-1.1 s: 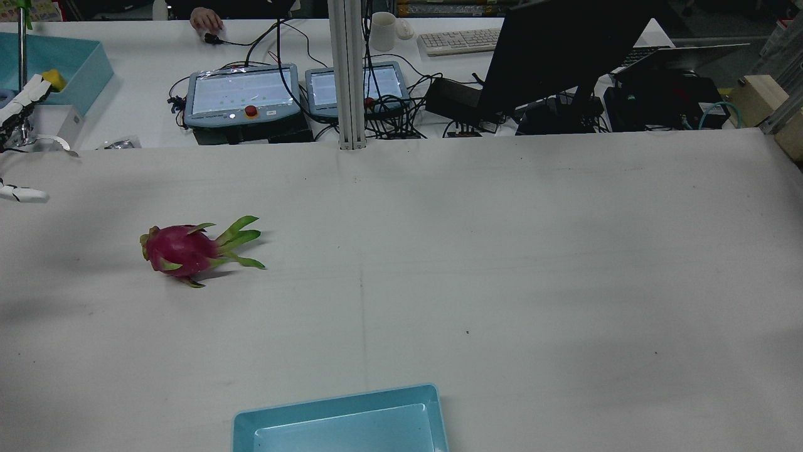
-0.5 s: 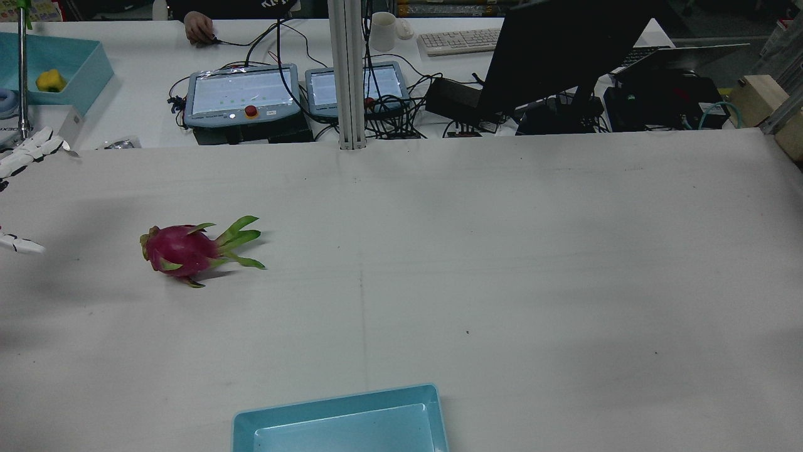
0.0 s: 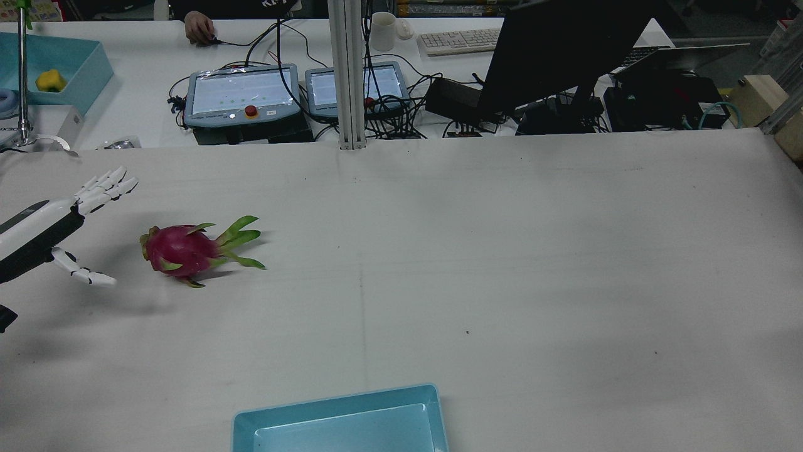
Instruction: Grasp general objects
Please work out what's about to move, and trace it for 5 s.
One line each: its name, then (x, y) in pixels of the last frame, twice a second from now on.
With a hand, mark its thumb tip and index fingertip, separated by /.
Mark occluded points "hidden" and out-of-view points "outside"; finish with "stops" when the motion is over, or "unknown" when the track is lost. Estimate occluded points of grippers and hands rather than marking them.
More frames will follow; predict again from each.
pink dragon fruit: (193, 250) (193, 250) (194, 250) (197, 253) (207, 256) (219, 253) stops
white and black robot hand: (115, 281)/(137, 181) (179, 284)/(198, 189) (186, 284)/(204, 196) (200, 308)/(226, 221) (212, 314)/(241, 221) (228, 301)/(256, 211) (231, 293)/(260, 205) (228, 290)/(259, 203) (227, 293)/(258, 204) (229, 296)/(240, 228) (238, 278)/(239, 238)

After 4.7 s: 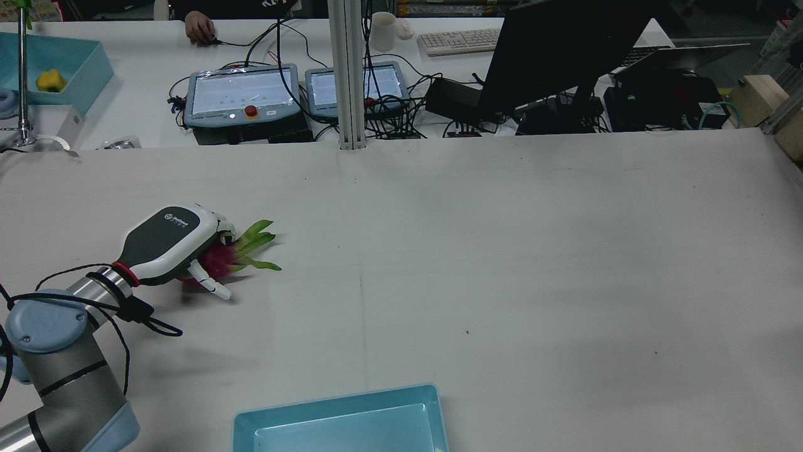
pink dragon fruit: (215, 257) (225, 252) (235, 244) (238, 219) (243, 219) (266, 248) (315, 293) (357, 368) (343, 419) hidden hidden
white and black robot hand: (230, 296)/(231, 241) (243, 268)/(244, 236) (255, 239)/(257, 227) (261, 202)/(264, 199) (269, 193)/(275, 200) (293, 218)/(301, 228) (343, 260)/(349, 271) (386, 333)/(392, 347) (372, 394)/(377, 407) (349, 419)/(372, 428) (325, 440)/(370, 443)

